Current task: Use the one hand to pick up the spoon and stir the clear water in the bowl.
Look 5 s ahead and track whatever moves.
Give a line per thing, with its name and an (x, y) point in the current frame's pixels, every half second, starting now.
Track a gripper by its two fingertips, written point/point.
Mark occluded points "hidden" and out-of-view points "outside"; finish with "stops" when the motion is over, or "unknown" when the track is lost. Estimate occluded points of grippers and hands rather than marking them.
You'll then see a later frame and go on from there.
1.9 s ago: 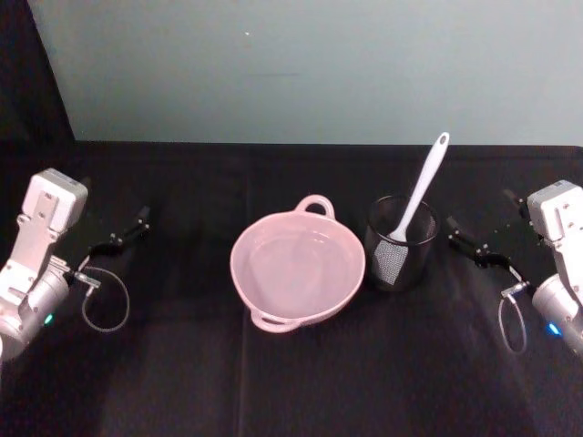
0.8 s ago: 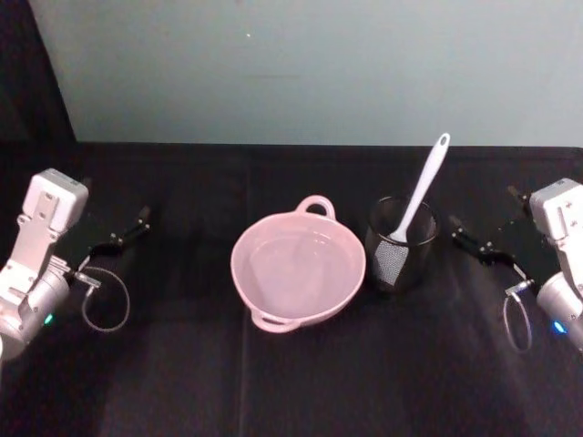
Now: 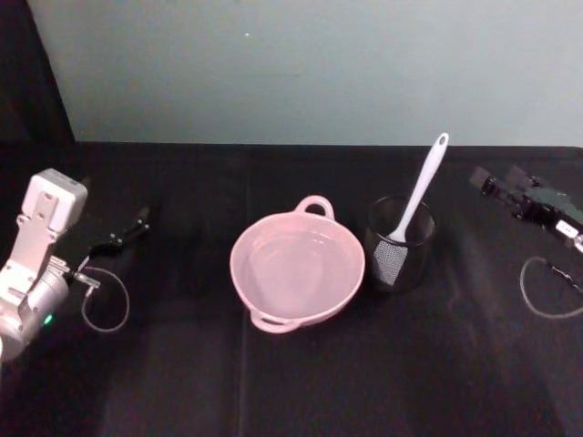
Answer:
white silicone spatula: (412, 208) (412, 208) (412, 208) (412, 208) (412, 209) (411, 210) (411, 211) (419, 171) (427, 132) (373, 108) (314, 178)
robot's right gripper: (474, 176)/(508, 174) (435, 163)/(462, 172) (401, 155)/(432, 162) (407, 160)/(436, 168) (410, 160)/(437, 168) (414, 161)/(431, 166) (422, 164)/(427, 165) (425, 147)/(429, 146) (434, 84)/(440, 82) (371, 60)/(376, 56) (303, 142)/(308, 137)

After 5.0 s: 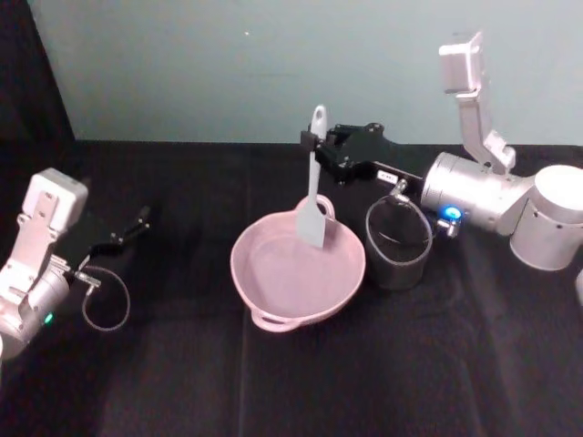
white silicone spatula: (314, 178) (303, 209) (307, 205) (311, 200) (311, 195) (292, 194) (274, 192) (275, 206) (275, 221) (270, 218) (278, 183)
robot's right gripper: (303, 142)/(308, 137) (291, 175)/(295, 169) (254, 179)/(259, 174) (272, 145)/(278, 140) (292, 169)/(297, 164) (252, 191)/(256, 186) (262, 150)/(268, 146) (297, 140)/(303, 136) (285, 176)/(290, 171) (247, 174)/(252, 170) (263, 142)/(269, 138)

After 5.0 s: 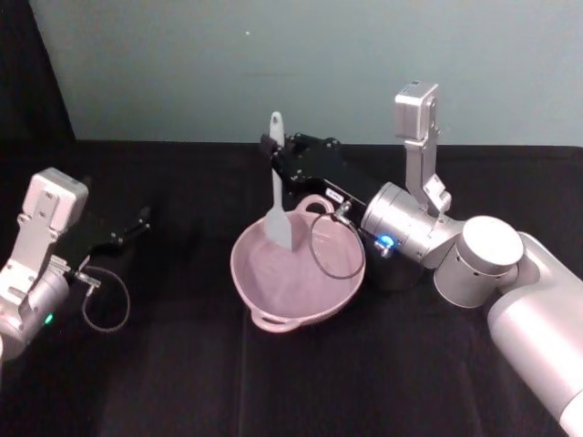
white silicone spatula: (278, 183) (308, 193) (285, 231) (261, 209) (291, 189) (295, 190) (280, 205) (271, 209) (291, 190) (304, 208) (284, 231)
robot's right gripper: (263, 142)/(269, 138) (289, 154)/(295, 149) (267, 189)/(271, 184) (245, 167)/(250, 163) (274, 137)/(280, 132) (290, 163)/(296, 157) (267, 192)/(272, 187) (250, 169)/(256, 164) (270, 146)/(276, 141) (293, 163)/(299, 157) (264, 199)/(269, 194)

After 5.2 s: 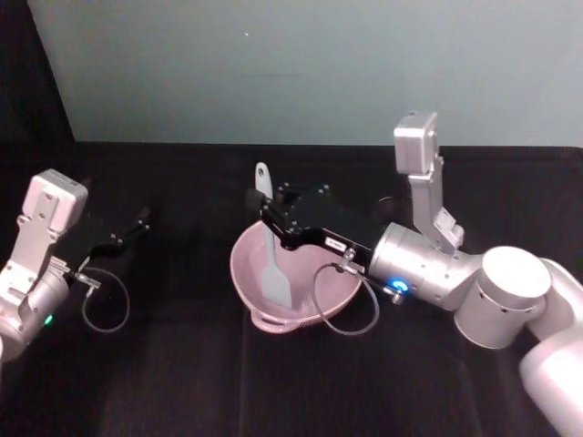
white silicone spatula: (270, 238) (287, 203) (291, 206) (287, 234) (259, 218) (290, 187) (315, 191) (332, 181) (374, 141) (405, 134) (420, 149)
robot's right gripper: (249, 196)/(254, 190) (263, 155)/(269, 150) (292, 160)/(297, 156) (267, 194)/(272, 189) (241, 176)/(247, 171) (274, 145)/(280, 141) (305, 146)/(311, 141) (322, 135)/(328, 132) (376, 82)/(381, 81) (436, 63)/(440, 65) (436, 91)/(440, 93)

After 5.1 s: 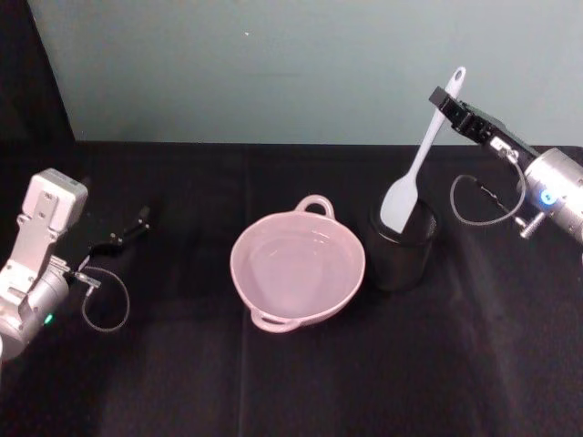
white silicone spatula: (423, 152) (419, 171) (416, 190) (412, 202) (409, 205) stops
robot's right gripper: (435, 97)/(439, 99) (428, 124)/(432, 125) (424, 141)/(428, 142) (420, 149)/(424, 150) (415, 153)/(419, 153) (415, 158)/(419, 158) (412, 157)/(421, 158) (404, 155)/(426, 157) (402, 156)/(435, 156) (419, 163)/(463, 150) (477, 174)/(530, 160)

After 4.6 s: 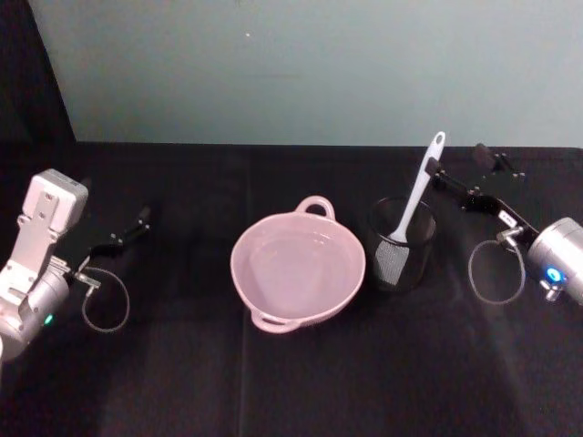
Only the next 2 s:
robot's right gripper: (428, 165)/(475, 150) (485, 177)/(540, 163) (489, 189)/(545, 174) stops

